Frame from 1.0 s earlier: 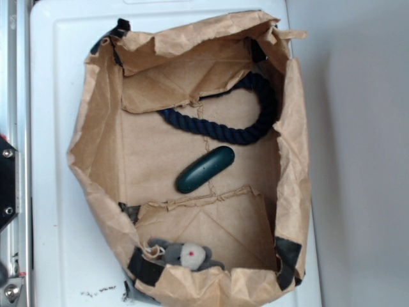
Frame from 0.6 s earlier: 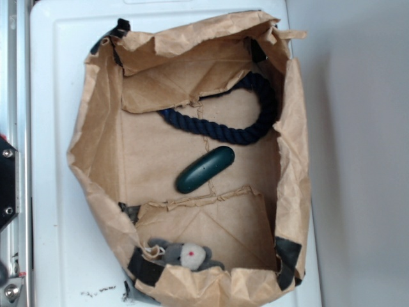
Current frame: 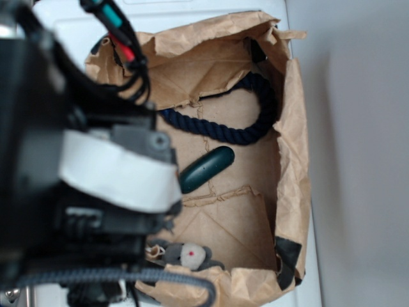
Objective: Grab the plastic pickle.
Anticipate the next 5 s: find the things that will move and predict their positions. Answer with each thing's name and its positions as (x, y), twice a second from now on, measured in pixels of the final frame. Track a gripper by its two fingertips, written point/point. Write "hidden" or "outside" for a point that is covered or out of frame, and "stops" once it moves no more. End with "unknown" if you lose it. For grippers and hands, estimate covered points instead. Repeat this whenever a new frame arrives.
dark green plastic pickle: (205, 169) (205, 169) hidden (205, 169) (205, 169) (205, 169) (205, 169) hidden hidden hidden (189, 176)
robot gripper: (105, 189)/(97, 269) (112, 190)/(105, 270) (158, 161)/(155, 235) (185, 130)/(190, 195) (190, 133)/(199, 192) (194, 143)/(207, 194) (195, 147)/(216, 191) (193, 151)/(215, 186) (190, 155)/(206, 179) (186, 159)/(199, 186) (184, 162)/(194, 190)

